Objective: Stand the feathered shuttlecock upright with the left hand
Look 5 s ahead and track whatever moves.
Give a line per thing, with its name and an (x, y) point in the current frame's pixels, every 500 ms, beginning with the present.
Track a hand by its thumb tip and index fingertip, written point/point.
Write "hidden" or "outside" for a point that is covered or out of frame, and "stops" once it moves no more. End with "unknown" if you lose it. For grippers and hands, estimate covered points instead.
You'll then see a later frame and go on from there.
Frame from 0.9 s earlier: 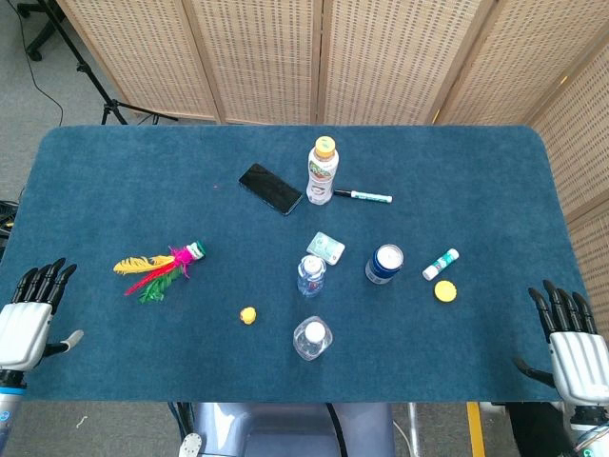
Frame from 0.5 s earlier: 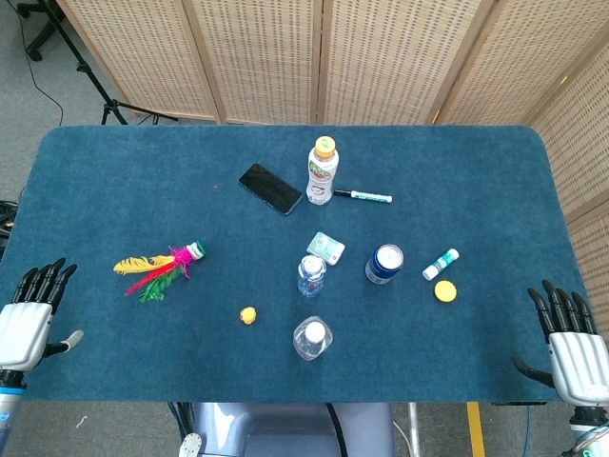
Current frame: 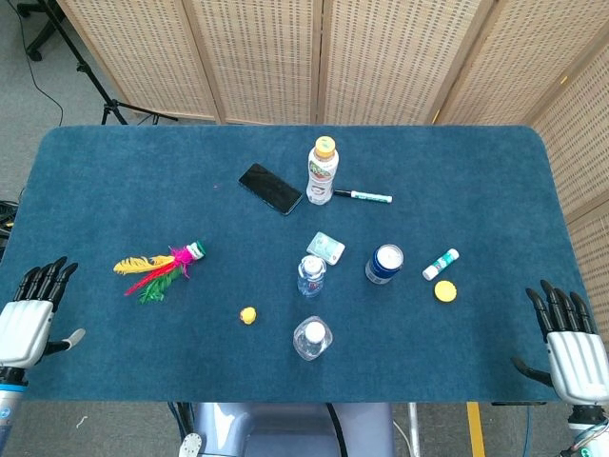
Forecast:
colorful feathered shuttlecock: (163, 268) (163, 268) (163, 268) (163, 268) (163, 268) (163, 268) (163, 268) (160, 268) (156, 264) (147, 252) (133, 255)
left robot hand: (84, 330)/(77, 264) (98, 314)/(101, 275) (115, 306)/(118, 276) (121, 301)/(125, 276) (129, 298)/(133, 275) (134, 297)/(138, 276) (132, 294)/(135, 282) (127, 289)/(128, 283) (122, 279)/(122, 275) (119, 256)/(120, 252) (118, 245)/(120, 241)

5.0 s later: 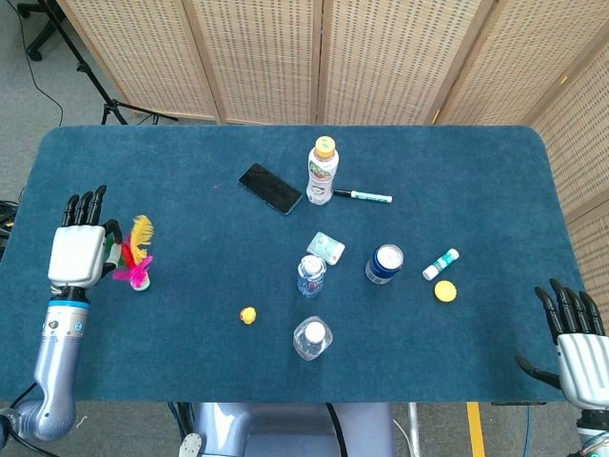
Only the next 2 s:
colorful feathered shuttlecock: (133, 255) (137, 248) (147, 243) (159, 247) (159, 247)
left robot hand: (118, 245)/(120, 241) (119, 242)/(120, 238) (119, 249)/(120, 246) (122, 244)/(115, 191) (83, 312)/(81, 254)

